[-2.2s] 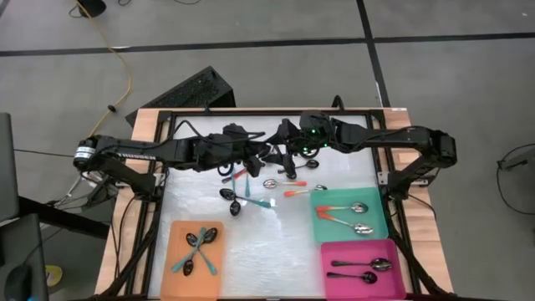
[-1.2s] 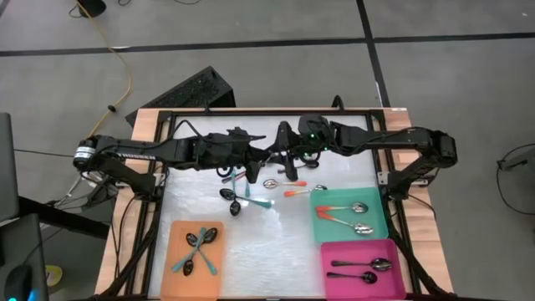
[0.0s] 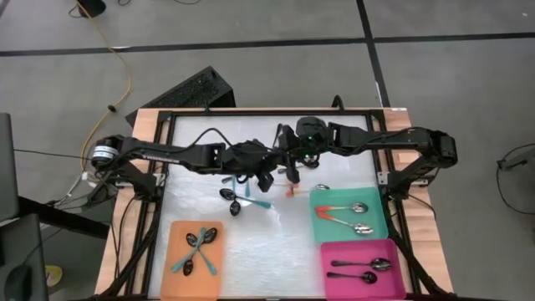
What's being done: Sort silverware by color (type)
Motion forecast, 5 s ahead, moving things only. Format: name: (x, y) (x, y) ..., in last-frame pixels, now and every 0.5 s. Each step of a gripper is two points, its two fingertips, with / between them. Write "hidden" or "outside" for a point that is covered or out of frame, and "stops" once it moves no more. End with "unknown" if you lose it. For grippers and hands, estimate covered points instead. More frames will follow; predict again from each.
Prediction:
orange-handled silver spoon: (283, 175) (294, 177) (305, 179) (312, 180) (312, 180) (311, 179) (307, 175) (306, 175) (306, 174) (307, 174) (308, 167)
robot's left gripper: (276, 166)/(276, 166) (277, 172)/(277, 172) (278, 182)/(278, 183) (274, 176)/(274, 178) stops
robot's right gripper: (266, 163)/(266, 159) (302, 167)/(302, 164) (306, 175)/(308, 163) (306, 177)/(307, 167) (306, 182)/(308, 172) (304, 183)/(305, 173) (297, 173)/(300, 163) (301, 180)/(302, 169) (302, 180)/(303, 172) (303, 176)/(303, 175) (301, 174)/(301, 174)

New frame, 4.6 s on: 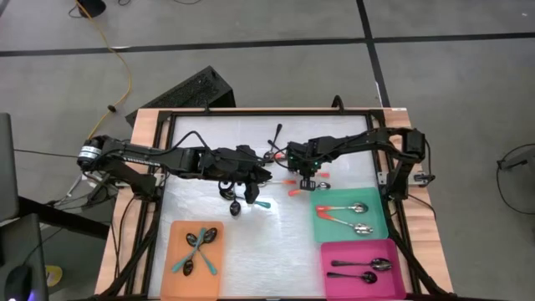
orange-handled silver spoon: (307, 174) (309, 166) (310, 157) (319, 151) (348, 182) (355, 207) (354, 213) (352, 216) stops
robot's left gripper: (270, 174)/(271, 176) (270, 174)/(271, 176) (241, 153)/(242, 155) (211, 146)/(212, 148) stops
robot's right gripper: (303, 176)/(303, 175) (300, 173)/(300, 173) (297, 164)/(297, 164) (312, 151)/(312, 151) (344, 179)/(344, 179) (347, 210)/(347, 210) (344, 215)/(344, 215) (344, 219)/(344, 218) (341, 222)/(341, 218) (326, 208)/(327, 201) (281, 191)/(282, 183)

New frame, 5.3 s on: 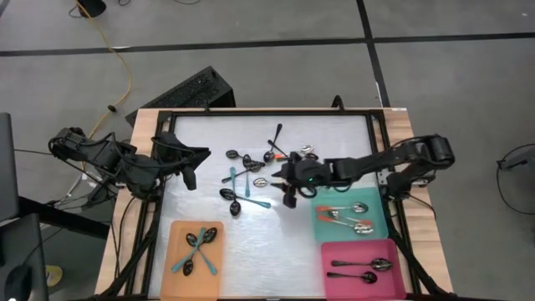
black spoon: (274, 144) (274, 144) (274, 144) (276, 143) (280, 142) (273, 148) (274, 159) (295, 187) (339, 229) (374, 261) (367, 276)
robot's right gripper: (270, 186)/(271, 177) (259, 174)/(262, 163) (267, 168)/(269, 157) (270, 165)/(271, 154) (272, 156)/(272, 155) (266, 160)/(266, 160) (259, 160)/(259, 160) (279, 198)/(279, 198) (327, 235)/(327, 235) (361, 255)/(361, 255) (347, 266)/(348, 266)

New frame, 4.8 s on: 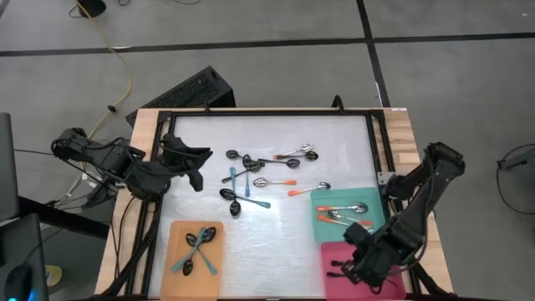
black spoon: (369, 276) (364, 275) (362, 274) (360, 271) (356, 267) stops
robot's left gripper: (210, 149)/(211, 151) (214, 150)/(216, 152) (214, 150)/(216, 151) (214, 150)/(216, 151) (214, 150)/(216, 152) (216, 153)/(218, 155) (231, 164)/(234, 167) (247, 189)/(247, 193) (248, 196)/(247, 201) (248, 198)/(247, 203) (248, 201)/(248, 202)
robot's right gripper: (357, 263)/(357, 263) (349, 266)/(349, 266) (344, 270)/(345, 270) (342, 267)/(342, 267) (337, 263)/(338, 262) (331, 267)/(332, 265) (328, 272)/(328, 270) (325, 271)/(325, 269) (322, 274)/(322, 272) (319, 272)/(319, 270) (318, 271)/(318, 269)

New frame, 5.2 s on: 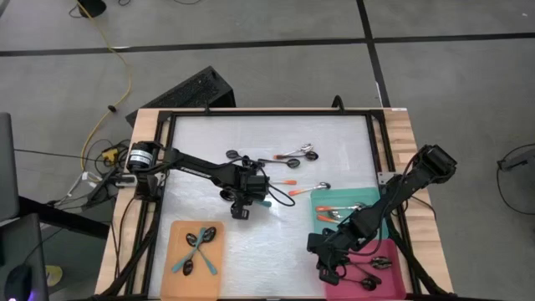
teal-handled black spoon: (245, 198) (251, 195) (253, 192) (253, 192) (253, 192) (253, 192) (254, 190) (257, 184) (264, 166) (269, 155) (266, 174)
teal-handled black spoon: hidden (241, 193) (242, 194) (242, 194) (242, 194) (242, 194) (244, 193) (250, 196) (268, 205) (282, 212) (282, 212)
robot's left gripper: (249, 201)/(249, 201) (259, 191)/(259, 191) (260, 184)/(260, 184) (249, 185)/(249, 190) (253, 185)/(254, 192) (250, 190)/(251, 196) (249, 191)/(249, 191) (256, 185)/(256, 185) (266, 173)/(266, 173) (265, 157)/(265, 158) (266, 181)/(266, 181)
robot's right gripper: (318, 271)/(318, 269) (318, 271)/(318, 269) (318, 271)/(318, 269) (315, 269)/(315, 266) (313, 266)/(313, 264) (314, 266)/(314, 263) (313, 265)/(313, 263) (304, 257)/(304, 254) (292, 244)/(292, 242) (282, 228)/(282, 225) (270, 220)/(270, 217)

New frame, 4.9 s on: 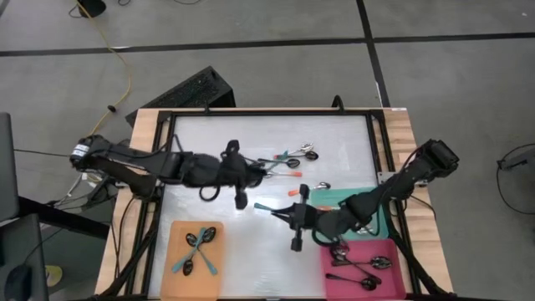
teal-handled black spoon: (270, 166) (249, 206) (243, 208) (244, 207) (248, 204) (249, 203) (250, 205) (251, 209) (253, 212) (240, 220) (226, 234)
robot's left gripper: (266, 172)/(266, 172) (251, 205)/(251, 205) (246, 206)/(246, 206) (246, 210)/(246, 210) (250, 205)/(250, 205) (251, 206)/(251, 206) (251, 205)/(251, 205) (245, 211)/(244, 221) (225, 191)/(225, 200) (200, 152)/(202, 159) (195, 146)/(197, 153)
robot's right gripper: (272, 215)/(272, 213) (271, 232)/(270, 229) (261, 226)/(260, 213) (251, 218)/(251, 198) (248, 212)/(249, 193) (247, 203)/(247, 196) (247, 200)/(247, 199) (249, 203)/(249, 203) (251, 212)/(251, 212) (247, 210)/(247, 209) (210, 248)/(210, 248)

